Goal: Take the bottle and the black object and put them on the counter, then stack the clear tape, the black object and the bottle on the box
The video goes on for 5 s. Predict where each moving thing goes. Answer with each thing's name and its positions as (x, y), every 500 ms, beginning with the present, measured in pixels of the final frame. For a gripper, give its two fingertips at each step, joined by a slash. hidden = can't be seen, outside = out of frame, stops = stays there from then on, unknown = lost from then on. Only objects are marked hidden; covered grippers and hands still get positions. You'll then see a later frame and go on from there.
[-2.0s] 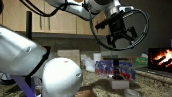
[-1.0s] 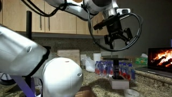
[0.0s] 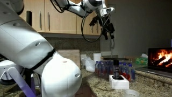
gripper: (113, 39)/(107, 40) (107, 41)/(105, 40) (107, 42)/(108, 40) (113, 42)/(116, 42) (111, 49)/(114, 49) (113, 52)/(116, 52) (111, 55)/(114, 55) (112, 56)/(115, 56) (113, 57)/(116, 57) stops

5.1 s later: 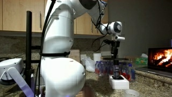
black spray bottle: (116, 70) (116, 70) (116, 70) (116, 69) (116, 67) (118, 63) (126, 63) (134, 62) (144, 65) (155, 69) (157, 74)
flat black remote: (116, 59) (116, 59) (116, 59) (117, 59) (116, 57) (118, 53) (125, 51) (133, 50) (142, 51) (154, 54) (156, 59)
gripper: (113, 58)/(115, 59) (113, 59)/(115, 59) (114, 60)/(115, 60) (114, 60)/(115, 60) (114, 58)/(115, 58) (114, 54)/(115, 53) (116, 52)/(117, 52) (128, 51)/(129, 51) (142, 51)/(143, 50) (152, 56)/(153, 56) (155, 66)/(156, 66)

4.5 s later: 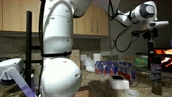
black spray bottle: (156, 70) (158, 75) (159, 80) (161, 85) (162, 86) (164, 86) (163, 86) stops
flat black remote: (154, 55) (156, 59) (157, 64) (159, 69) (160, 70) (161, 70) (160, 71) stops
gripper: (153, 57)/(153, 56) (156, 67)/(156, 66) (157, 72)/(157, 71) (157, 71)/(158, 71) (159, 71)/(159, 70) (161, 72)/(161, 71) (162, 72)/(161, 72) (161, 71)/(161, 70) (160, 67)/(159, 66) (156, 66)/(156, 64) (150, 69)/(150, 67)

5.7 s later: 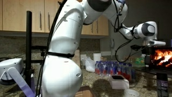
flat black remote: (159, 71) (159, 71) (159, 71) (159, 69) (155, 62) (145, 75) (142, 81) (146, 89) (150, 93) (151, 92) (150, 91)
gripper: (147, 70)/(148, 70) (147, 72)/(148, 71) (147, 73)/(148, 72) (148, 70)/(149, 70) (144, 64)/(145, 63) (126, 74)/(128, 73) (122, 77)/(125, 76) (129, 83)/(132, 83) (135, 89)/(140, 89) (137, 85)/(142, 85) (139, 87)/(143, 87)

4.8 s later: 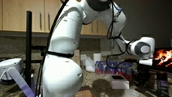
flat black remote: (151, 91) (150, 91) (148, 92) (145, 93) stops
gripper: (138, 86)/(143, 86) (139, 88)/(143, 88) (139, 90)/(144, 90) (139, 92)/(144, 92) (139, 92)/(144, 92) (137, 91)/(146, 91) (135, 86)/(144, 86) (129, 85)/(138, 85) (124, 91)/(134, 92) (124, 95)/outside (124, 96)/(134, 96)

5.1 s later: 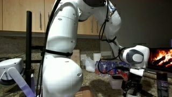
clear tape roll: (133, 94) (135, 95) (130, 86) (125, 77) (120, 68) (117, 69) (114, 72) (115, 77) (117, 77) (119, 77) (120, 77)
gripper: (125, 96)/outside (127, 96)/(131, 96) (129, 90)/(130, 90) (128, 77)/(129, 77) (118, 70)/(119, 70) (113, 69)/(113, 68) (111, 75)/(112, 75) (112, 79)/(112, 78) (113, 79)/(114, 79) (115, 78)/(116, 78) (115, 79)/(116, 79)

